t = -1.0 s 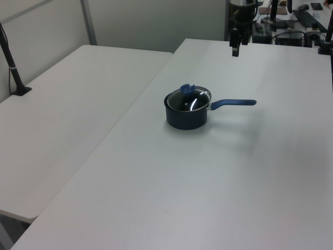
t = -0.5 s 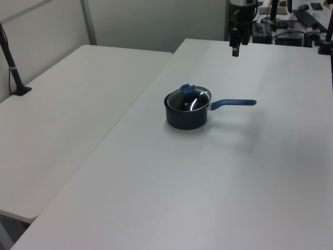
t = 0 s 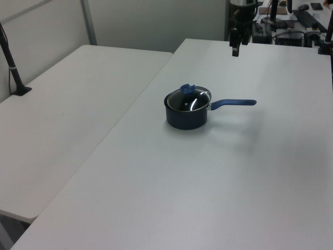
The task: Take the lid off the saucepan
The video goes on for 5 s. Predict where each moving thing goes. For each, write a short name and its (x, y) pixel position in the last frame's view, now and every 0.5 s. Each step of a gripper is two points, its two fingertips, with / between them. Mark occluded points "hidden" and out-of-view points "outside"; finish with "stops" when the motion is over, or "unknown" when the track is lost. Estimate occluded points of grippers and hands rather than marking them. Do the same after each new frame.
glass lid with blue knob: (189, 98) (189, 98) (189, 98) (189, 98) (189, 98) (188, 96) (192, 87) (223, 73) (252, 75) (254, 93) (246, 104)
robot gripper: (235, 56)/(245, 44) (223, 60)/(233, 48) (198, 78)/(209, 67) (184, 90)/(196, 79) (183, 94)/(192, 86) (184, 93)/(190, 87) (187, 84)/(193, 79) (218, 70)/(222, 64) (248, 73)/(251, 66) (251, 90)/(253, 83) (245, 99)/(248, 92)

